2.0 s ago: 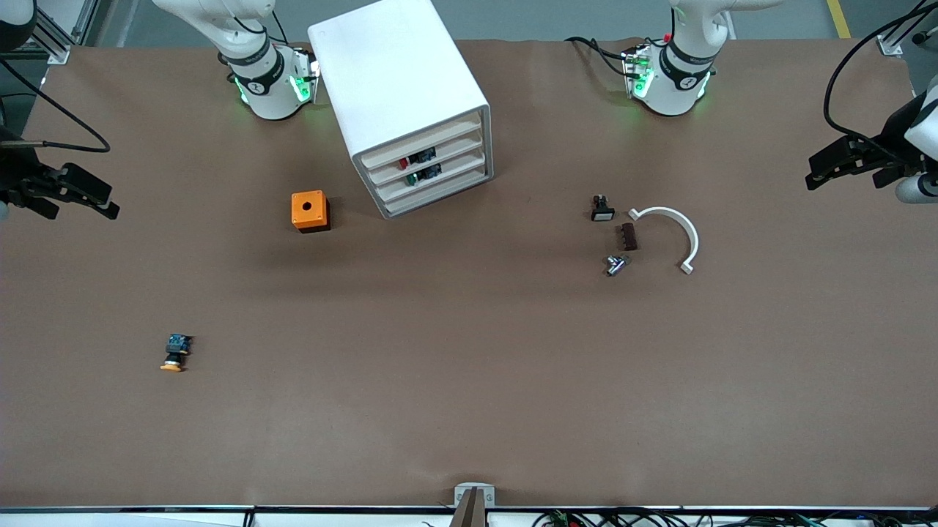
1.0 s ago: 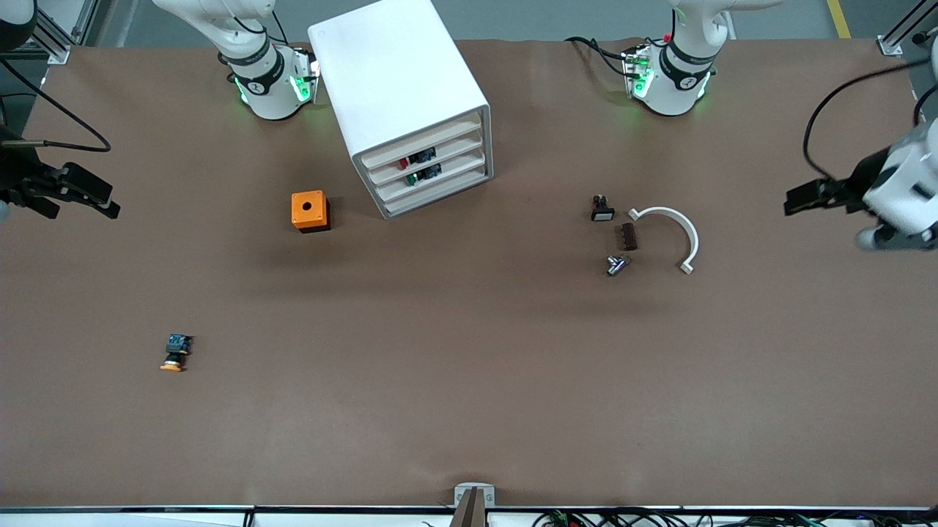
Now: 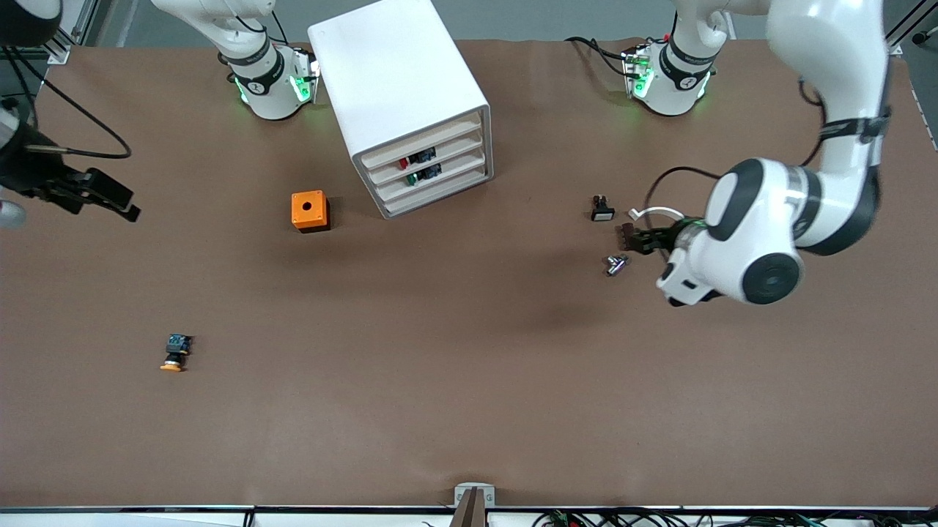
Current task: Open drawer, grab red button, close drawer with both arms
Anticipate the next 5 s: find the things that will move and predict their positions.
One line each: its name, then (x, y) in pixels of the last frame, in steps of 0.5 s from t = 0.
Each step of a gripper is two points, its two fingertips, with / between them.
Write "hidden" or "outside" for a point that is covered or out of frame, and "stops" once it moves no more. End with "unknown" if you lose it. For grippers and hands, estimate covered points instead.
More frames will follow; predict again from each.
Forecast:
red push button: (418, 158) (418, 158) (418, 158) (418, 158) (418, 158) (418, 158) (418, 158) (418, 159) (425, 169) (437, 190) (443, 205)
white cabinet drawer: (406, 113) (406, 113) (406, 113) (406, 113) (406, 113) (406, 113) (406, 113) (407, 114) (413, 126) (424, 152) (432, 167)
robot's left gripper: (639, 232)/(683, 220) (570, 244)/(595, 208) (522, 220)/(533, 184) (496, 196)/(498, 164) (475, 171)/(476, 153) (465, 159)/(466, 142) (457, 145)/(458, 133) (456, 139)/(457, 134) (463, 150)/(463, 147) (477, 173)/(477, 170) (486, 189)/(486, 184)
robot's right gripper: (82, 210)/(134, 216) (137, 196)/(185, 212) (179, 181)/(218, 209) (218, 168)/(249, 204) (249, 156)/(275, 196) (279, 144)/(302, 185) (305, 138)/(327, 179) (337, 140)/(358, 181) (366, 153)/(387, 192) (390, 163)/(412, 200) (417, 177)/(438, 213)

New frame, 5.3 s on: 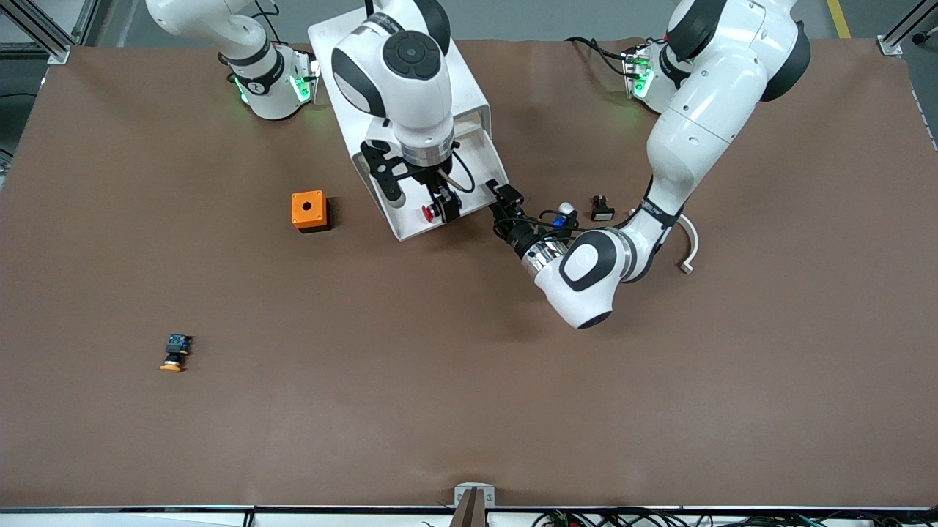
red push button: (441, 209) (441, 209) (441, 209) (440, 208) (432, 212) (391, 228) (307, 269) (246, 309) (216, 336) (209, 345) (208, 346)
white cabinet drawer: (432, 170) (432, 170) (432, 170) (432, 170) (432, 170) (432, 170) (432, 170) (432, 170) (427, 160) (418, 141) (409, 120)
robot's left gripper: (487, 197)/(488, 181) (490, 225)/(504, 193) (504, 247)/(526, 213) (514, 279)/(542, 248) (498, 300)/(530, 274) (486, 305)/(521, 282) (475, 286)/(511, 267) (448, 250)/(487, 236) (440, 222)/(477, 208) (429, 202)/(464, 185) (421, 183)/(456, 166)
robot's right gripper: (425, 183)/(446, 218) (434, 181)/(457, 213) (437, 182)/(459, 212) (439, 195)/(451, 211) (437, 201)/(446, 214) (387, 214)/(400, 226) (303, 253)/(320, 262) (245, 296)/(263, 301) (203, 326)/(221, 328) (201, 337)/(218, 339) (201, 339)/(217, 340)

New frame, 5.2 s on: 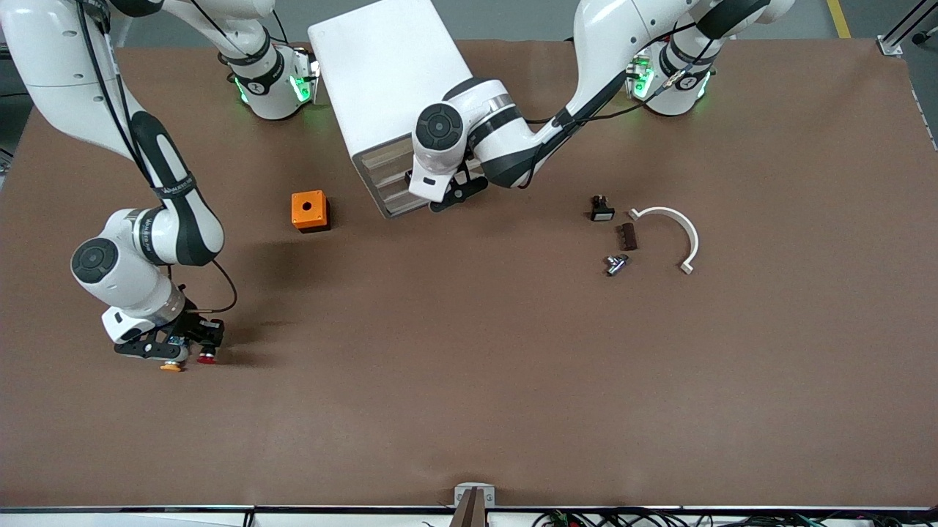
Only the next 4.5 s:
robot's left gripper: (420, 181)/(454, 163) (420, 180)/(454, 162) (438, 219)/(471, 196) (514, 254)/(552, 228) (631, 236)/(680, 219) (720, 206)/(775, 200) (760, 178)/(815, 175) (760, 184)/(813, 182) (788, 163)/(847, 160) (788, 154)/(847, 151)
robot's right gripper: (200, 339)/(216, 341) (195, 342)/(219, 344) (180, 342)/(219, 345) (157, 312)/(201, 316) (172, 272)/(221, 278) (142, 229)/(194, 236) (77, 230)/(130, 239) (51, 211)/(108, 219) (36, 196)/(96, 204) (29, 193)/(90, 200)

